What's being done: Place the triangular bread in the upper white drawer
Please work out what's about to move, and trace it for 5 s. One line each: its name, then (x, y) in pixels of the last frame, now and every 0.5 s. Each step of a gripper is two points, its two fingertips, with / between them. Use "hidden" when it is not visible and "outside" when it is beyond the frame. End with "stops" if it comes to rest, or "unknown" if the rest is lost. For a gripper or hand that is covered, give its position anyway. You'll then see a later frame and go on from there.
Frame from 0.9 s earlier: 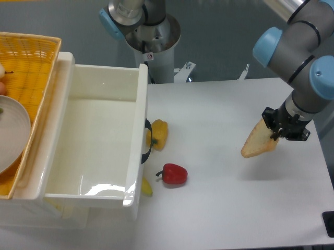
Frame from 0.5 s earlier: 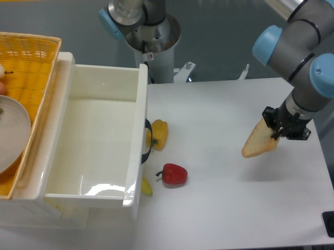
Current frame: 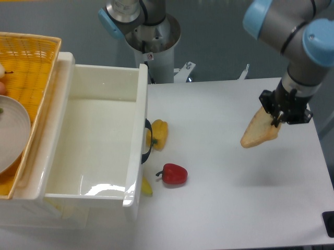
triangular bread: (260, 130) (243, 112) (210, 111) (173, 112) (135, 115) (112, 124) (106, 136) (114, 146) (120, 154) stops
gripper: (275, 123)/(275, 123) (256, 102)/(256, 102) (230, 98)/(230, 98) (185, 98)/(185, 98) (146, 105)/(146, 105) (120, 112)/(120, 112) (116, 126)/(116, 126) (116, 137)/(114, 135) (121, 144)/(104, 130) (131, 140)/(110, 125) (177, 135)/(144, 120)

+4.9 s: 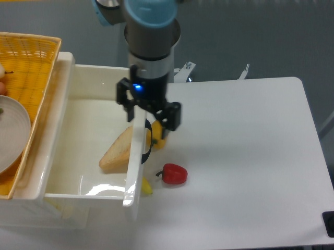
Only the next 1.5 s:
gripper: (161, 135)/(131, 119) (221, 137)/(186, 127) (258, 141)/(225, 132) (274, 154)/(246, 139)

